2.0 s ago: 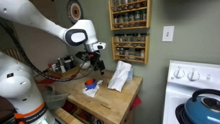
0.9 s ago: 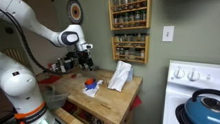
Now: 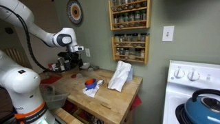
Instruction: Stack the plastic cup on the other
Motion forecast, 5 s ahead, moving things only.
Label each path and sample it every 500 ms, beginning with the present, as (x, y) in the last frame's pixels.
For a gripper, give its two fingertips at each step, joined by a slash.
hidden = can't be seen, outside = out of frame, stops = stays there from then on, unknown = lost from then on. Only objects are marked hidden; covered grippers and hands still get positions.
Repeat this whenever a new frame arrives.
clear plastic cup: (79, 77) (79, 77) (79, 77) (79, 77) (79, 77) (79, 77) (81, 76) (84, 70) (88, 66) (90, 69) (90, 71)
gripper: (81, 70)/(74, 69) (79, 70)/(72, 68) (78, 72)/(72, 70) (79, 73)/(73, 71) (80, 75)/(74, 74) (82, 77)/(76, 75) (82, 76)/(79, 75) (87, 67)/(83, 67) (90, 63)/(86, 64) (91, 67)/(87, 67) (92, 70)/(88, 70)

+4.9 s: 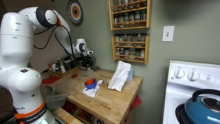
clear plastic cup: (90, 71) (90, 72) (90, 73) (88, 74) (86, 74) (86, 73) stops
clear plastic cup: (90, 72) (91, 73) (91, 74) (89, 75) (87, 74) (86, 73) stops
gripper: (92, 69)/(88, 70) (93, 70)/(89, 71) (92, 71)/(88, 73) (89, 72)/(84, 74) (87, 72)/(81, 75) (86, 73)/(80, 74) (86, 72)/(80, 71) (84, 72)/(79, 70) (82, 73)/(79, 71) (81, 71)/(81, 71) (82, 71)/(81, 71)

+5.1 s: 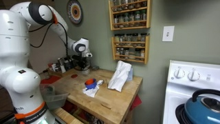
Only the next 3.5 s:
gripper: (82, 71)/(82, 71) (82, 71)/(82, 71) (80, 69)/(80, 69) (82, 69)/(81, 69) (83, 69)/(83, 69) (85, 68)/(83, 69) (88, 66)/(82, 68) (90, 65)/(82, 67)

